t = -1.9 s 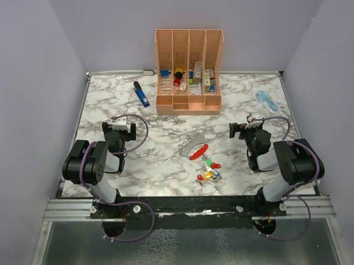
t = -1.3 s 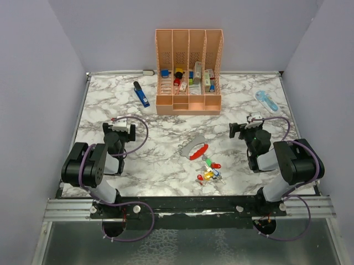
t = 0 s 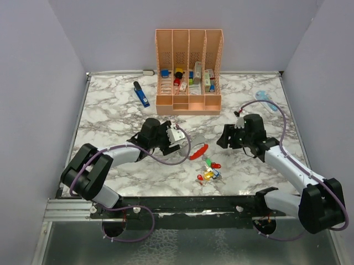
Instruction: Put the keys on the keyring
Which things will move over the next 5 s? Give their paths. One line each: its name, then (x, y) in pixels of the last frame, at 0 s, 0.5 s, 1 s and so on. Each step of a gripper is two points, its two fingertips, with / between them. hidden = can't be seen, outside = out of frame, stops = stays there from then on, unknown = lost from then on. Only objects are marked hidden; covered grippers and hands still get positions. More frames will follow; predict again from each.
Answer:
robot's left gripper: (171, 131)/(177, 147) (180, 137)/(181, 153) (182, 143)/(181, 152) (182, 148)/(182, 148) (180, 149)/(180, 150) (179, 151)/(178, 152) (179, 149)/(179, 151) (181, 150)/(180, 154) (178, 151)/(176, 156) (175, 154)/(174, 158) (177, 160)/(176, 164)
robot's right gripper: (217, 142)/(227, 142) (217, 145)/(224, 145) (217, 151)/(221, 151) (210, 158)/(215, 157) (204, 157)/(209, 157) (204, 154)/(208, 154) (206, 156)/(209, 156) (208, 157)/(208, 157) stops

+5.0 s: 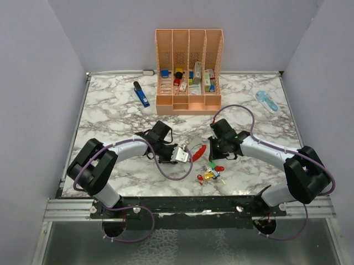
grey keyring holder with red handle: (194, 149) (194, 149) (194, 148) (195, 148) (195, 147) (196, 147) (197, 146) (196, 146) (193, 149) (199, 147) (202, 153)
key with green tag: (212, 163) (212, 164) (212, 164) (212, 164) (212, 165) (212, 165) (212, 162) (210, 155) (206, 150) stops
robot's left gripper: (177, 160)/(176, 163) (178, 155)/(177, 159) (177, 157)/(176, 161) (180, 154)/(179, 159) (180, 152)/(179, 156) (178, 151)/(178, 152) (176, 150)/(176, 150) (184, 147)/(184, 147) (189, 138)/(189, 138) (194, 137)/(194, 138) (199, 139)/(199, 140)
robot's right gripper: (210, 159)/(210, 159) (210, 160)/(211, 160) (210, 161)/(211, 160) (210, 160)/(211, 160) (210, 160)/(211, 160) (210, 160)/(211, 160) (210, 160)/(211, 160) (210, 154)/(210, 153) (207, 147)/(207, 147) stops

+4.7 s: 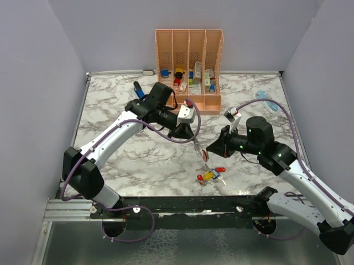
grey keyring holder with red handle: (201, 150) (204, 155) (197, 157) (198, 157) (195, 159) (189, 156) (190, 153) (192, 149) (194, 145) stops
key with green tag: (208, 151) (210, 150) (208, 150) (212, 168) (210, 164) stops
robot's left gripper: (195, 138)/(195, 139) (200, 142)/(200, 142) (198, 147)/(198, 147) (197, 146)/(197, 146) (191, 147)/(191, 148) (188, 142)/(188, 143) (190, 139)/(190, 139) (194, 127)/(194, 127) (194, 129)/(194, 130) (195, 130)/(195, 130) (194, 133)/(194, 133)
robot's right gripper: (207, 148)/(207, 148) (209, 146)/(210, 146) (208, 146)/(209, 146) (213, 164)/(214, 164) (209, 157)/(219, 155) (207, 143)/(216, 138) (201, 147)/(208, 138) (200, 143)/(206, 133) (196, 140)/(203, 130) (193, 135)/(196, 131) (196, 135)/(199, 129)

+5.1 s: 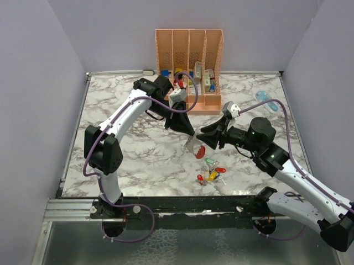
grey keyring holder with red handle: (195, 147) (195, 146) (199, 147) (199, 155) (199, 156) (197, 154) (201, 150) (200, 150) (202, 149) (202, 149) (201, 152)
robot's left gripper: (195, 133)/(194, 134) (194, 141)/(194, 141) (198, 141)/(198, 141) (198, 148)/(198, 148) (199, 147)/(199, 147) (202, 142)/(202, 144) (203, 137)/(202, 139) (203, 138)/(202, 141) (202, 141)/(201, 144) (202, 138)/(201, 140) (203, 136)/(202, 139)
robot's right gripper: (197, 136)/(200, 130) (198, 142)/(200, 136) (200, 147)/(202, 141) (200, 147)/(201, 143) (199, 147)/(199, 145) (203, 147)/(203, 146) (205, 142)/(206, 141) (205, 141)/(206, 140) (207, 138)/(207, 137) (207, 138)/(207, 137) (203, 141)/(204, 140)

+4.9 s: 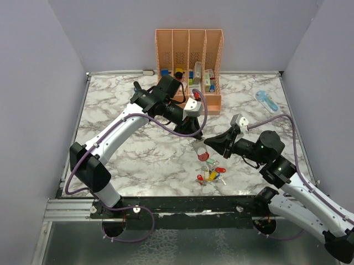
grey keyring holder with red handle: (201, 150) (201, 156) (202, 162) (201, 164) (201, 165) (202, 166) (203, 165) (205, 160) (208, 155) (208, 149) (205, 151)
robot's left gripper: (203, 136)/(202, 138) (200, 138)/(198, 141) (201, 141)/(200, 145) (202, 146)/(200, 149) (203, 150)/(201, 154) (202, 154)/(202, 154) (204, 153)/(204, 154) (204, 152)/(204, 152) (207, 142)/(207, 143) (208, 141)/(208, 141) (208, 136)/(208, 137)
robot's right gripper: (205, 141)/(205, 140) (204, 142)/(204, 141) (202, 152)/(203, 151) (202, 153)/(202, 152) (201, 154)/(202, 153) (202, 155)/(202, 154) (203, 155)/(204, 154) (210, 152)/(215, 143) (205, 157)/(212, 150) (205, 149)/(207, 146) (206, 147)/(207, 146)

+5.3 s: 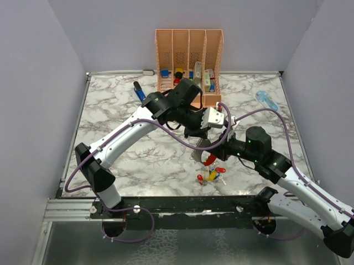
robot's left gripper: (206, 136)/(206, 137) (204, 140)/(204, 140) (202, 146)/(201, 146) (199, 148)/(198, 148) (199, 144)/(198, 146) (201, 132)/(200, 135) (203, 136)/(201, 140) (203, 135)/(202, 140) (204, 135)/(204, 137) (203, 135)/(203, 135) (200, 136)/(200, 136)

